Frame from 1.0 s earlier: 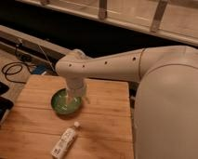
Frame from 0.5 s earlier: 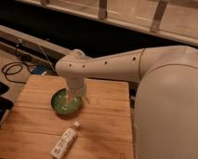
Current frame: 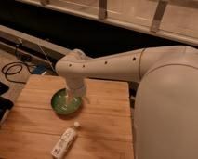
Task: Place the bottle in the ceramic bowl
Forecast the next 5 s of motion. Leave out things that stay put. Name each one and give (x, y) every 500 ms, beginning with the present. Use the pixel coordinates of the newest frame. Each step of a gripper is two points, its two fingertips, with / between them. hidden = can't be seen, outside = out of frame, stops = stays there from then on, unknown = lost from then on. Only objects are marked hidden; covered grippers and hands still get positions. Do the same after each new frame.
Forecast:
robot's right gripper: (70, 105)/(90, 103) (70, 105)/(90, 103) (70, 105)/(90, 103) (72, 107)/(92, 105) (72, 107)/(92, 105) (73, 111)/(92, 110) (73, 114)/(92, 113) (72, 116)/(91, 116) (67, 125)/(86, 124) (62, 132)/(81, 131) (67, 133)/(74, 133)

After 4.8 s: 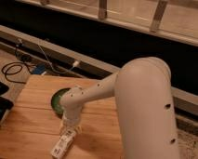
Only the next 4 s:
white plastic bottle: (65, 142) (68, 139) (72, 133) (73, 115) (62, 103) (62, 102) (63, 103) (64, 104) (64, 105)
robot's right gripper: (63, 133)/(79, 132) (70, 131)/(72, 131) (78, 122)/(80, 122) (77, 101)/(78, 101) (65, 93)/(66, 92) (65, 92)/(66, 92) (63, 93)/(68, 92) (57, 94)/(73, 91) (55, 94)/(76, 90)

